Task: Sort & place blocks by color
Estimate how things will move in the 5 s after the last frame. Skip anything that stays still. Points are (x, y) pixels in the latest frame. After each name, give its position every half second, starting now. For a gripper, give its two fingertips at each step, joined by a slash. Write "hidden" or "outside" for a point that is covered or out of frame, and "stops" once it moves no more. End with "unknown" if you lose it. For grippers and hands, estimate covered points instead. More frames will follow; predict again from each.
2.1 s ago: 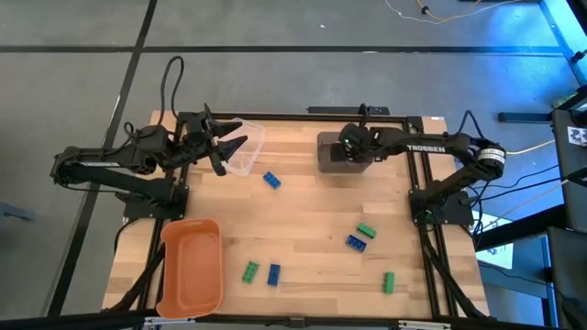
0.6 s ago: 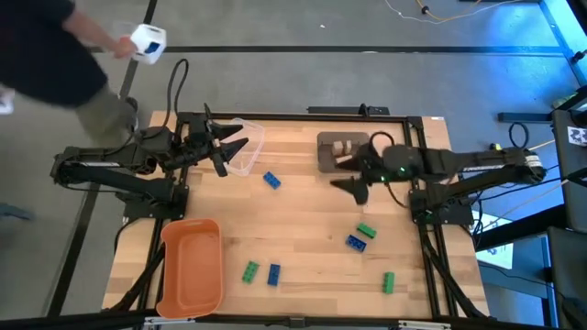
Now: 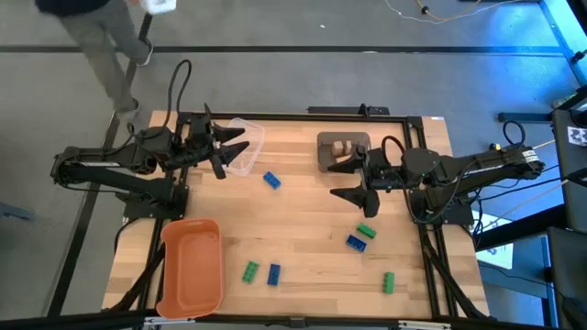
blue toy brick: (271, 180) (271, 180) (271, 180) (271, 180) (271, 180) (276, 176) (287, 161) (263, 156) (249, 153) (249, 142) (246, 121)
robot's left gripper: (245, 130)/(249, 142) (247, 134)/(251, 147) (279, 155)/(282, 168) (274, 170)/(269, 182) (276, 175)/(269, 186) (268, 178)/(266, 184) (285, 161)/(286, 168) (256, 152)/(257, 160) (252, 150)/(253, 158) (254, 148)/(255, 154) (240, 119)/(245, 122)

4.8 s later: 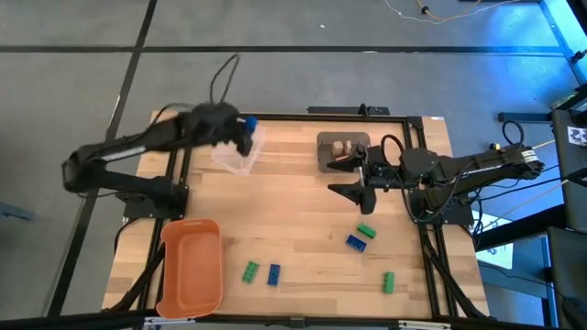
blue toy brick: (249, 124) (241, 129) (238, 144) stops
robot's left gripper: (248, 124)/(253, 128) (233, 136)/(238, 140) (236, 140)/(242, 145) (238, 142)/(245, 148) (269, 146)/(275, 154) (287, 171)/(289, 184) (273, 163)/(274, 175) (273, 161)/(274, 174) (272, 157)/(274, 170) stops
robot's right gripper: (328, 186)/(327, 166) (324, 189)/(323, 169) (322, 191)/(322, 170) (322, 191)/(322, 170) (322, 191)/(322, 171) (322, 191)/(322, 170) (322, 191)/(322, 170) (337, 218)/(341, 202) (356, 250)/(367, 234) (353, 252)/(365, 236) (354, 253)/(360, 242)

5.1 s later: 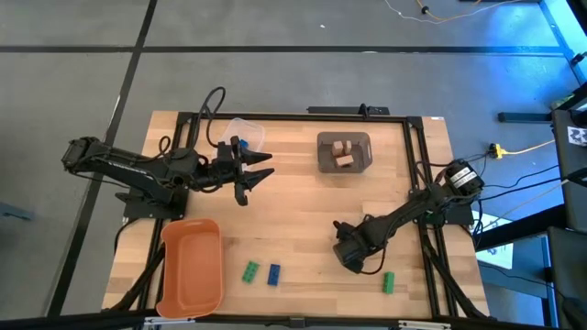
blue toy brick: hidden hidden (301, 187) (299, 182) (298, 182) (297, 182) (263, 154) (229, 127) hidden (235, 163) hidden
robot's left gripper: (272, 156)/(275, 169) (272, 155)/(275, 168) (270, 160)/(272, 172) (283, 168)/(285, 181) (303, 173)/(306, 189) (303, 178)/(304, 185) (261, 146)/(264, 153) (232, 118)/(238, 122) (238, 141)/(243, 145) (237, 151)/(246, 158) (265, 139)/(275, 149)
robot's right gripper: (357, 250)/(360, 243) (321, 234)/(323, 227) (296, 190)/(297, 183) (295, 190)/(296, 182) (295, 194)/(296, 187) (295, 194)/(295, 187) (313, 195)/(318, 177) (321, 190)/(329, 174) stops

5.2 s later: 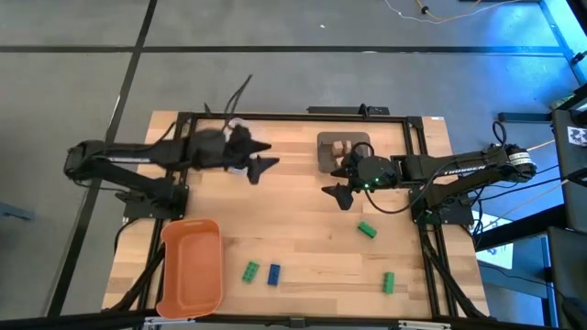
blue toy brick: (273, 274) (273, 274) (273, 274) hidden hidden hidden (253, 162) (257, 158) (247, 143) hidden hidden
robot's left gripper: (272, 147)/(280, 159) (271, 191)/(280, 201) (275, 245)/(288, 258) (268, 263)/(284, 272) (268, 269)/(282, 278) (269, 255)/(274, 260) (242, 166)/(247, 171) (260, 155)/(261, 159) (256, 147)/(259, 150) (238, 146)/(242, 148) (235, 148)/(247, 156)
robot's right gripper: (322, 189)/(331, 175) (324, 186)/(333, 172) (326, 182)/(337, 171) (326, 183)/(337, 170) (327, 183)/(337, 170) (327, 181)/(337, 169) (326, 182)/(337, 169) (318, 185)/(322, 168) (317, 182)/(319, 164) (316, 174)/(321, 158) (316, 174)/(321, 158)

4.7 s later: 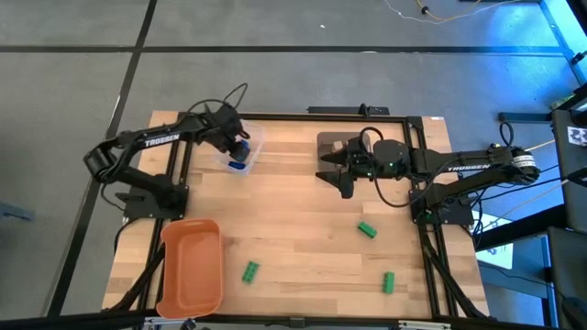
green toy brick: (367, 230) hidden hidden hidden hidden (304, 204) (297, 183) (292, 184) (291, 185) (288, 182) (268, 181)
robot's left gripper: (238, 150)/(243, 153) (243, 139)/(254, 147) (249, 130)/(251, 143) (245, 128)/(247, 141) (245, 128)/(247, 141) (248, 132)/(250, 146) (272, 156)/(270, 172) (290, 169)/(290, 186) (294, 175)/(294, 189) (294, 176)/(294, 180) (274, 164)/(274, 167)
robot's right gripper: (316, 174)/(321, 159) (316, 170)/(322, 156) (345, 214)/(354, 201) (360, 236)/(372, 221) (368, 233)/(371, 228) (315, 219)/(316, 215) (292, 181)/(293, 177) (289, 187)/(290, 183) (288, 187)/(289, 183) (288, 187)/(289, 182) (307, 196)/(313, 177)

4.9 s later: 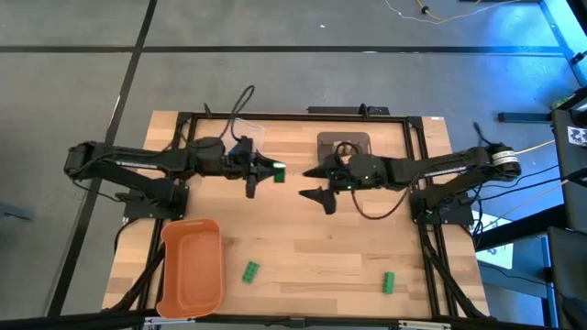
green toy brick: (279, 172) (226, 216) (204, 242) (202, 257) (200, 269) stops
robot's left gripper: (282, 166)/(282, 170) (233, 199)/(233, 203) (198, 260)/(196, 265) (202, 261)/(200, 270) (219, 246)/(219, 259) (239, 245)/(247, 256) (251, 250)/(261, 258) (252, 251)/(262, 259) (251, 256)/(262, 262) (246, 264)/(258, 270) (246, 259)/(256, 267)
robot's right gripper: (299, 193)/(303, 176) (330, 207)/(338, 189) (331, 207)/(338, 189) (330, 206)/(338, 189) (329, 208)/(336, 190) (330, 210)/(336, 191) (338, 239)/(339, 222) (337, 252)/(339, 232) (363, 277)/(362, 254) (368, 280)/(366, 256) (368, 280)/(366, 255)

